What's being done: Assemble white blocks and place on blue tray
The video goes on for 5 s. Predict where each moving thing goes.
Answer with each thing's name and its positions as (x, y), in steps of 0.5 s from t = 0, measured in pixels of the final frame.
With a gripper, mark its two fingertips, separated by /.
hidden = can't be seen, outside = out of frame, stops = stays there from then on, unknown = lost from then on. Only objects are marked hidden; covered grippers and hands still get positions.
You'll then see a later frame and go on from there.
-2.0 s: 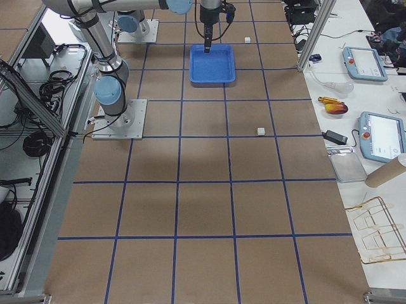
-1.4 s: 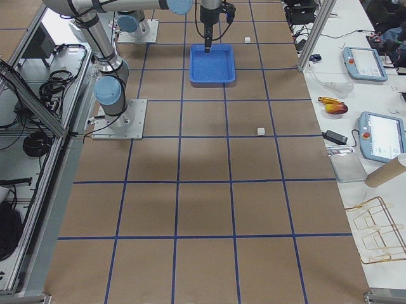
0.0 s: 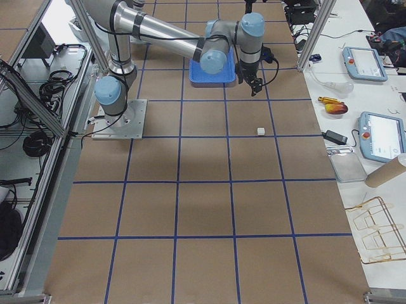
small white block: hidden hidden (247, 40) (247, 40) (247, 39) (246, 36) (232, 43) (219, 54) (216, 57) (214, 59) (213, 60)
robot's left gripper: (247, 16)/(247, 24) (250, 28)/(249, 37) (248, 34)/(248, 42) (248, 36)/(248, 43) (248, 39)/(248, 43) (247, 36)/(247, 39) (232, 42)/(233, 45) (218, 53)/(219, 57) (215, 57)/(216, 60) (214, 59)/(214, 62) (212, 58)/(213, 64)
robot's right gripper: (241, 84)/(253, 95) (245, 100)/(260, 109) (245, 111)/(262, 118) (250, 122)/(267, 127) (256, 128)/(273, 132) (256, 131)/(273, 134) (251, 134)/(268, 136) (251, 136)/(268, 137) (252, 134)/(268, 135) (254, 134)/(266, 135) (257, 134)/(263, 135)

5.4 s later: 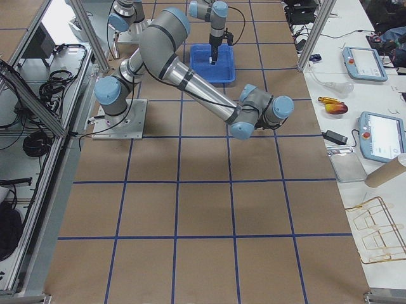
robot's left gripper: (213, 57)/(214, 64) (217, 49)/(218, 56) (214, 50)/(214, 51) (212, 52)/(212, 52) (211, 54)/(211, 55) stops
robot's right gripper: (256, 128)/(262, 128) (252, 108)/(259, 109) (244, 83)/(250, 84) (231, 69)/(237, 70) (221, 69)/(227, 69) (216, 67)/(221, 68) (212, 66)/(218, 67) (212, 66)/(218, 67) (213, 67)/(218, 68) (211, 67)/(216, 67) (209, 66)/(215, 67)

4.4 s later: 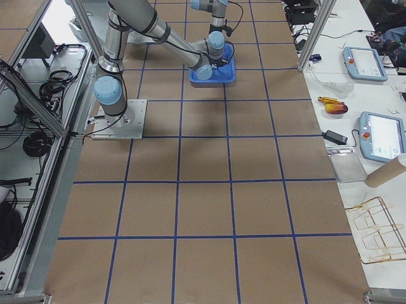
robot's left gripper: (212, 57)/(212, 57) (212, 57)/(212, 58) (211, 58)/(211, 58) (211, 57)/(211, 57) (211, 57)/(211, 57) (211, 58)/(211, 58) (211, 59)/(211, 59) (213, 53)/(213, 53) (216, 30)/(216, 30) (217, 3)/(217, 3) outside
robot's right gripper: (211, 67)/(217, 67) (210, 66)/(215, 67) (208, 66)/(214, 67) (207, 66)/(215, 67) (206, 63)/(219, 65) (210, 59)/(222, 66) (217, 53)/(224, 65) (219, 49)/(222, 63) (213, 46)/(214, 59) (213, 46)/(213, 59) (214, 45)/(211, 57)

